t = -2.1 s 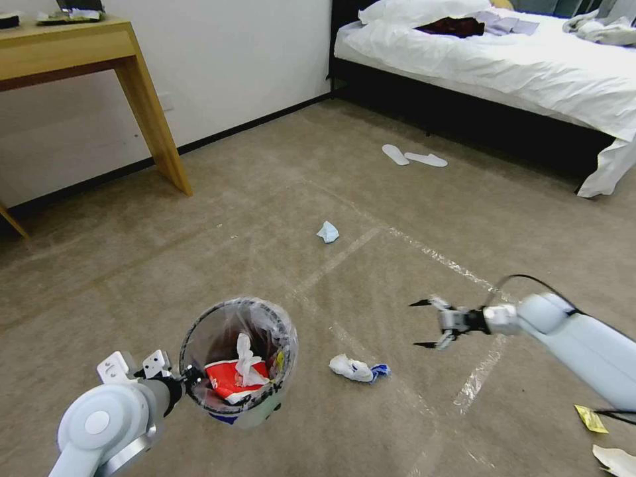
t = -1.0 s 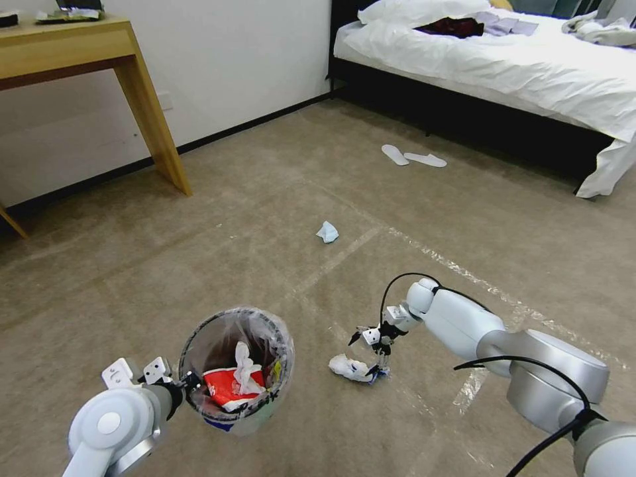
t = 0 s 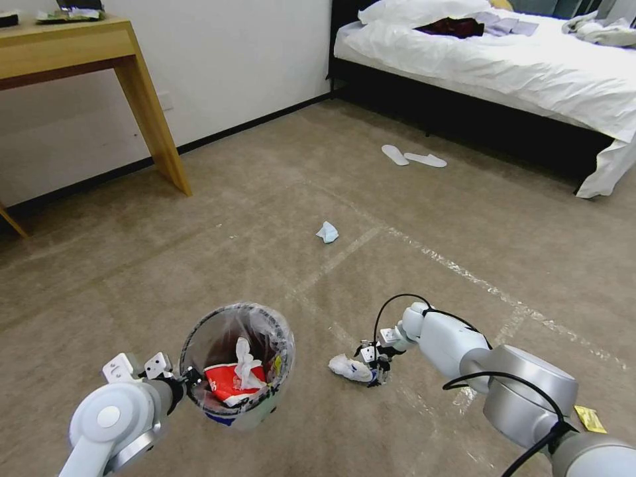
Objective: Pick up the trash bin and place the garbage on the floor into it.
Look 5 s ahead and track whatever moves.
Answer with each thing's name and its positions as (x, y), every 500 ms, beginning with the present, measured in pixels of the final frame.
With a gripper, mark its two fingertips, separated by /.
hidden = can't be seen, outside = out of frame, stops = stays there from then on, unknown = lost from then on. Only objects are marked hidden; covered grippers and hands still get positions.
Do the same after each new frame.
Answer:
crumpled white and blue plastic wrapper: (358, 369) (358, 369) (358, 369) (358, 318) (359, 253) (351, 200) (273, 219) (200, 291) (190, 320) (196, 332) (222, 320)
robot's right gripper: (357, 354)/(370, 384) (354, 357)/(364, 388) (357, 360)/(362, 380) (355, 368)/(355, 370) (360, 277)/(360, 277) (361, 201)/(361, 201) (285, 223)/(285, 224) (211, 288)/(211, 289) (191, 333)/(191, 333) (215, 332)/(215, 332) (235, 321)/(235, 322)

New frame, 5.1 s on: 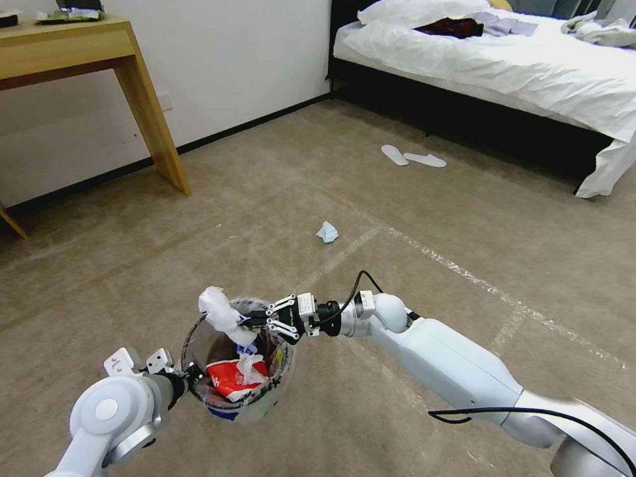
crumpled white and blue plastic wrapper: (228, 318) (235, 321) (237, 344) (238, 347) (240, 349) (241, 351) (243, 354) (244, 355) (245, 355) (241, 355) (230, 354)
robot's left gripper: (203, 375)/(203, 375) (204, 373)/(204, 373) (204, 373)/(204, 373) (203, 372)/(204, 372) (205, 372)/(205, 371) (205, 373)/(205, 373) (205, 374)/(205, 374) (207, 376)/(207, 376) (207, 373)/(207, 373) (200, 374)/(200, 374) (189, 375)/(190, 375)
robot's right gripper: (239, 319)/(239, 319) (247, 320)/(247, 324) (250, 311)/(250, 344) (253, 303)/(254, 354) (253, 301)/(253, 352) (259, 302)/(261, 352) (271, 285)/(275, 336) (234, 284)/(236, 334) (233, 253)/(232, 303) (359, 173)/(329, 200) (482, 199)/(436, 207)

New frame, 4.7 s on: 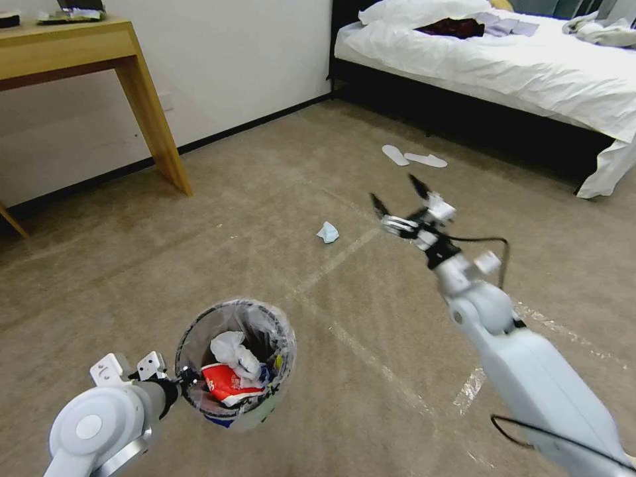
trash bin with plastic liner: (237, 364) (222, 361) (210, 362) (205, 366) stops
crumpled white and blue plastic wrapper: (237, 356) (225, 353) (215, 354) (210, 357) stops
light blue face mask: (328, 233) (328, 233) (328, 233) (328, 233) (328, 235) (329, 242) (329, 253) (329, 267) (331, 286) (334, 319) (336, 351)
robot's left gripper: (198, 378)/(198, 377) (184, 376)/(184, 376) (170, 377)/(170, 377) (163, 380)/(163, 380) stops
robot's right gripper: (410, 174)/(371, 193) (508, 234)/(459, 236) (534, 280)/(480, 281) (506, 296)/(454, 301) (498, 299)/(447, 304) (492, 304)/(442, 309) (486, 306)/(437, 311) (486, 307)/(437, 311) stops

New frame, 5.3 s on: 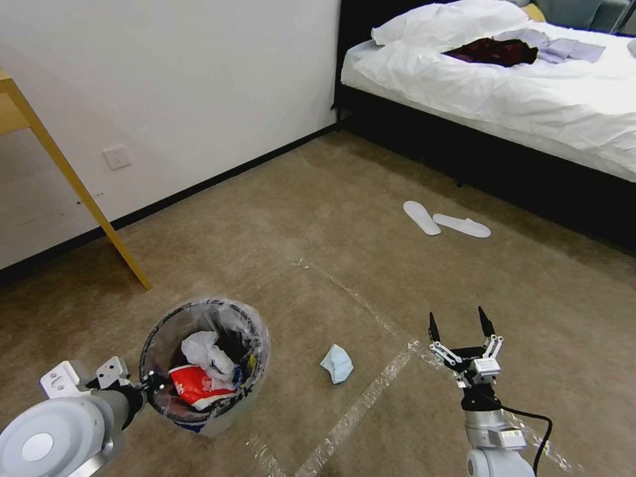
trash bin with plastic liner: (206, 366) (208, 368) (218, 362) stops
crumpled white and blue plastic wrapper: (210, 356) (213, 358) (223, 354) stops
robot's left gripper: (164, 381)/(164, 381) (166, 382)/(166, 382) (178, 378)/(178, 378) (173, 380)/(173, 380) (174, 381)/(175, 381) (173, 381)/(173, 381) (173, 379)/(174, 379) (175, 378)/(176, 377) stops
robot's right gripper: (482, 310)/(433, 316) (469, 264)/(425, 279) (436, 286)/(424, 322) (374, 310)/(384, 344) (342, 326)/(357, 357) (341, 336)/(355, 366) (343, 342)/(357, 372) (337, 336)/(346, 366) (336, 337)/(341, 368) (337, 340)/(341, 370) (342, 351)/(343, 365)

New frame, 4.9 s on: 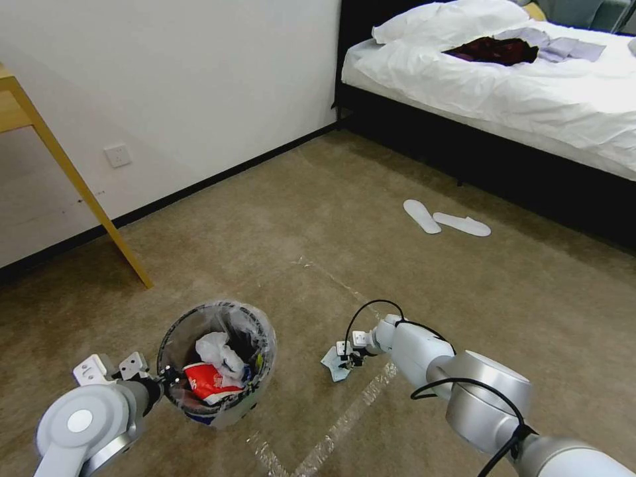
light blue face mask: (337, 363) (338, 365) (338, 366) (322, 339) (321, 309) (328, 224) (313, 162) (249, 173) (195, 240) (188, 309) (198, 347)
robot's right gripper: (339, 347)/(341, 363) (346, 360)/(346, 360) (345, 360)/(345, 361) (328, 332)/(328, 332) (329, 310)/(329, 310) (345, 225)/(345, 225) (335, 144)/(335, 144) (260, 159)/(260, 160) (210, 237)/(210, 238) (208, 292)/(208, 293) (216, 323)/(216, 324)

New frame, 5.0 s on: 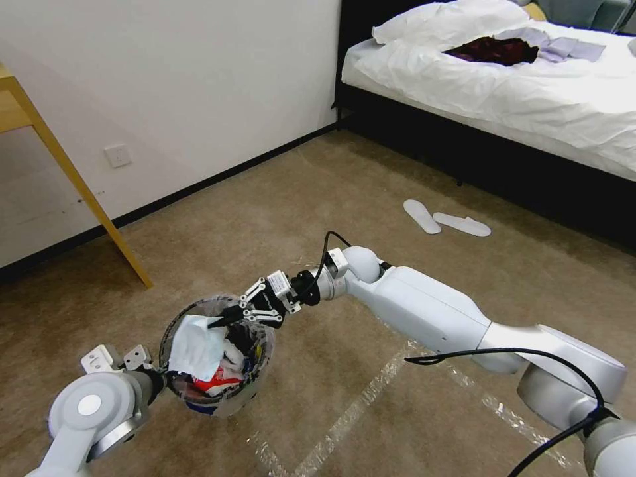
trash bin with plastic liner: (219, 356) (219, 359) (221, 360) (222, 359) (221, 357) (216, 356) (211, 361) (203, 359) stops
crumpled white and blue plastic wrapper: (224, 350) (224, 352) (226, 353) (227, 352) (226, 350) (220, 348) (215, 351) (207, 349) stops
light blue face mask: (198, 347) (219, 331) (234, 331) (238, 353) (237, 365) (233, 364) (229, 369) (222, 366) (221, 369) stops
robot's left gripper: (181, 371)/(181, 371) (181, 373)/(181, 373) (183, 372)/(183, 372) (184, 371)/(184, 371) (184, 371)/(184, 371) (177, 370)/(177, 370) (170, 374)/(170, 374) (162, 373)/(163, 372) stops
robot's right gripper: (216, 323)/(216, 324) (239, 312)/(239, 312) (243, 304)/(243, 304) (241, 301)/(250, 327) (241, 285)/(256, 333) (328, 188)/(305, 221) (438, 207)/(399, 217) (489, 261)/(443, 262) (500, 281)/(450, 283) (501, 287)/(450, 290) (496, 289)/(446, 293)

